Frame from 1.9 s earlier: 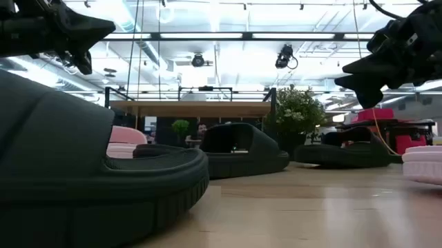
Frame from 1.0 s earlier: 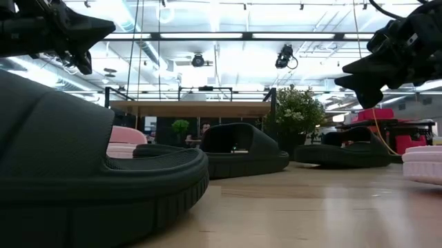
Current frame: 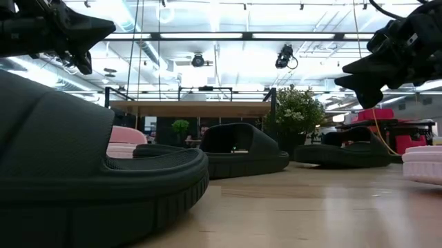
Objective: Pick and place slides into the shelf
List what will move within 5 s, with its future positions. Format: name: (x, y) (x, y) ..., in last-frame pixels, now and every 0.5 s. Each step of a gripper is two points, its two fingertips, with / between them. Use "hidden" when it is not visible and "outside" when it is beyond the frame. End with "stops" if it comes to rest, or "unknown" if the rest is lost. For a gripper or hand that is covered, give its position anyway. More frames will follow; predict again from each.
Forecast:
robot's left gripper: (116, 30)/(114, 27) (116, 30)/(114, 27) (115, 29)/(115, 27) (116, 30)/(114, 27) (116, 29)/(114, 27) (116, 30)/(114, 27) (116, 30)/(114, 27) (113, 18)/(112, 15) (112, 11)/(111, 10) (115, 1)/outside (135, 57)/(132, 54)

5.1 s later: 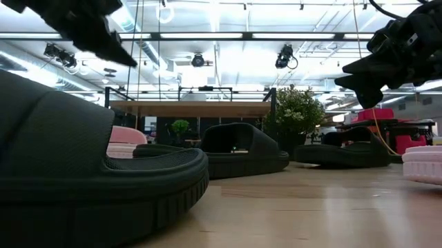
robot's left gripper: (137, 69)/(133, 66) (136, 93)/(132, 90) (138, 81)/(132, 77) (136, 80)/(130, 76) (137, 80)/(130, 76) (136, 80)/(130, 76) (136, 80)/(130, 76) (139, 80)/(133, 77) (155, 56)/(145, 53) (196, 98)/(185, 107) (233, 128)/(226, 142)
robot's right gripper: (342, 70)/(334, 81) (342, 70)/(335, 81) (342, 69)/(335, 82) (337, 66)/(333, 81) outside outside outside outside (250, 8)/(249, 25) (285, 67)/(292, 76) (281, 88)/(288, 94)

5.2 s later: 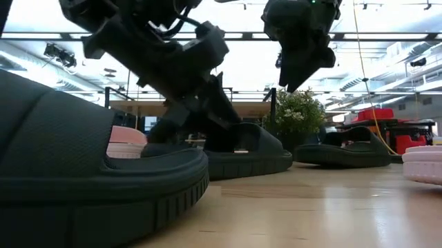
black slide sandal: (219, 154) (209, 147) (159, 65) (149, 77) (142, 86) (146, 87) (147, 89) (142, 91) (136, 93) stops
robot's left gripper: (240, 120)/(236, 134) (222, 122)/(221, 123) (170, 50)/(171, 51) (156, 66)/(156, 67) (144, 79)/(145, 80) (144, 84)/(144, 84) (151, 82)/(151, 82) (140, 88)/(140, 89) (139, 87)/(140, 91) (145, 80)/(145, 87) (152, 56)/(152, 62)
robot's right gripper: (281, 86)/(289, 92) (283, 85)/(290, 91) (287, 80)/(293, 87) (286, 80)/(293, 87) (286, 80)/(292, 87) (286, 80)/(292, 87) (286, 80)/(292, 87) (286, 80)/(292, 87) (285, 80)/(291, 86) (239, 47)/(246, 58) (227, 48)/(233, 61)

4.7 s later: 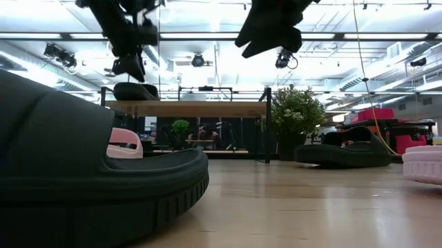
black slide sandal: (86, 169) (86, 169) (86, 169) (86, 169) (86, 169) (86, 169) (86, 169) (74, 170) (61, 172) (149, 80) (197, 49)
robot's left gripper: (145, 74)/(145, 81) (152, 47)/(148, 51) outside (80, 55)/(28, 56) (61, 12)/outside (61, 10)/outside (61, 11)/outside (56, 22)/outside (24, 81)/outside (16, 116)/(7, 116) (42, 118)/(39, 117)
robot's right gripper: (236, 45)/(243, 56) (212, 34)/(216, 57) outside/(196, 44) outside/(179, 2) outside/(190, 6) (182, 51)/(192, 104) (147, 40)/(157, 96) (34, 33)/(65, 112) (27, 92)/(32, 101) outside (232, 16)/(232, 16)

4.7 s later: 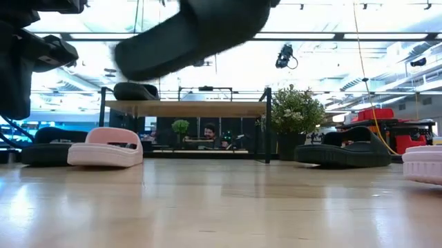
black slide sandal: (195, 34) (198, 58) (202, 82) (209, 88) (215, 92) (216, 94) (216, 94) (216, 94) (218, 95) (216, 93) (202, 86)
robot's left gripper: (19, 116)/(17, 116) (68, 113)/(67, 113) (136, 102)/(135, 102) (156, 105)/(155, 107) (160, 103)/(159, 107) (190, 66)/(193, 72) (202, 69)/(198, 78) (208, 75)/(204, 83) (228, 82)/(223, 92) (235, 78)/(234, 84) (202, 73)/(201, 74)
robot's right gripper: outside (228, 42)/(228, 42) (228, 84)/(228, 84) (232, 78)/(232, 79) (238, 81)/(239, 87) (240, 82)/(241, 88) (248, 77)/(248, 87) (258, 34)/(257, 48) outside (308, 12)/(301, 25) (308, 12)/(301, 25)

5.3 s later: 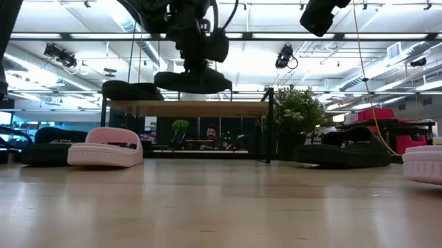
black slide sandal: (193, 81) (200, 66) (209, 59) (207, 77) (216, 90) stops
robot's left gripper: (201, 67)/(201, 68) (195, 40)/(195, 41) (204, 44)/(205, 45) (203, 62)/(203, 63) (207, 86)/(211, 90) (215, 63)/(223, 73) (211, 13)/(219, 22) outside outside (203, 27)/(202, 22) (197, 75)/(196, 73)
robot's right gripper: (307, 12)/(301, 25) (306, 11)/(299, 24) (307, 11)/(300, 24) (307, 11)/(300, 24) (307, 11)/(300, 24) (299, 18)/(291, 30) (258, 31)/(256, 39) (242, 59)/(245, 66) (245, 67)/(247, 76) (238, 68)/(241, 75) (237, 57)/(239, 65)

